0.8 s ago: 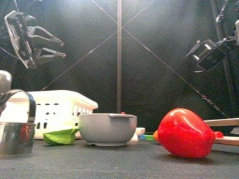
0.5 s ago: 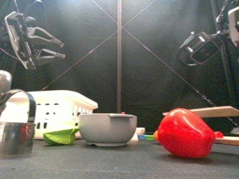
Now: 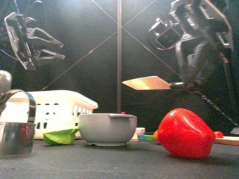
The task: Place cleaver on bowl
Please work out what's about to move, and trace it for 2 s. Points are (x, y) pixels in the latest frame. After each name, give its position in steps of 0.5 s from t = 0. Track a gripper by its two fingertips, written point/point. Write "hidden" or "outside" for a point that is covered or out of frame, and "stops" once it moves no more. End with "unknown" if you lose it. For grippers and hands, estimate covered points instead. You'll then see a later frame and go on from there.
toy cleaver with black handle: (158, 84) (138, 91) (117, 99) (112, 103) (113, 113)
right gripper: (186, 87)/(194, 88) (158, 96)/(166, 97) (130, 104)/(137, 106) (122, 109)/(130, 111) (120, 110)/(133, 112)

